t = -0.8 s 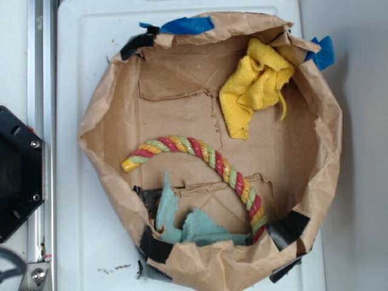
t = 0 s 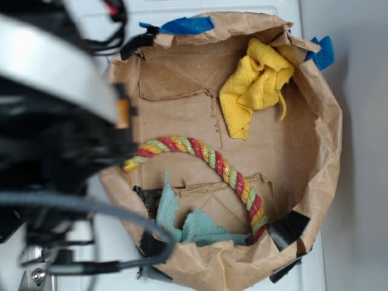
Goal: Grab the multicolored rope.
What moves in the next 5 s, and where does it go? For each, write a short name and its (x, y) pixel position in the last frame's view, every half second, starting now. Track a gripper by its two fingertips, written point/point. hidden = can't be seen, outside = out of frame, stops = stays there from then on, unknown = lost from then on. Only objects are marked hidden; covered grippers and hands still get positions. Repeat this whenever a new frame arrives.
black robot gripper: (76, 173)/(97, 136) (145, 168)/(168, 132) (82, 173)/(112, 142) (79, 173)/(108, 143) (143, 160)/(165, 125) (169, 156)/(189, 120) (182, 159)/(200, 125) (197, 163)/(214, 132) (204, 167)/(219, 138) (203, 169)/(217, 141) (204, 164)/(215, 145)

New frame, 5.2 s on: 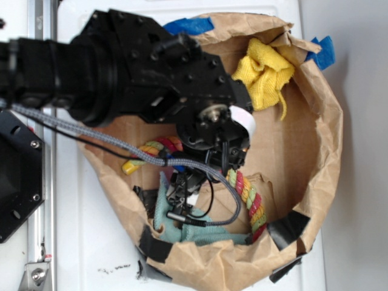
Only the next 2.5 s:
multicolored twisted rope: (212, 160) (213, 160) (215, 160) (224, 155) (222, 159) (187, 184)
black robot gripper: (205, 162)/(213, 147) (209, 161)/(217, 148) (218, 160)/(226, 147) (234, 145)/(242, 132) (227, 141)/(235, 127) (168, 172)/(177, 157)

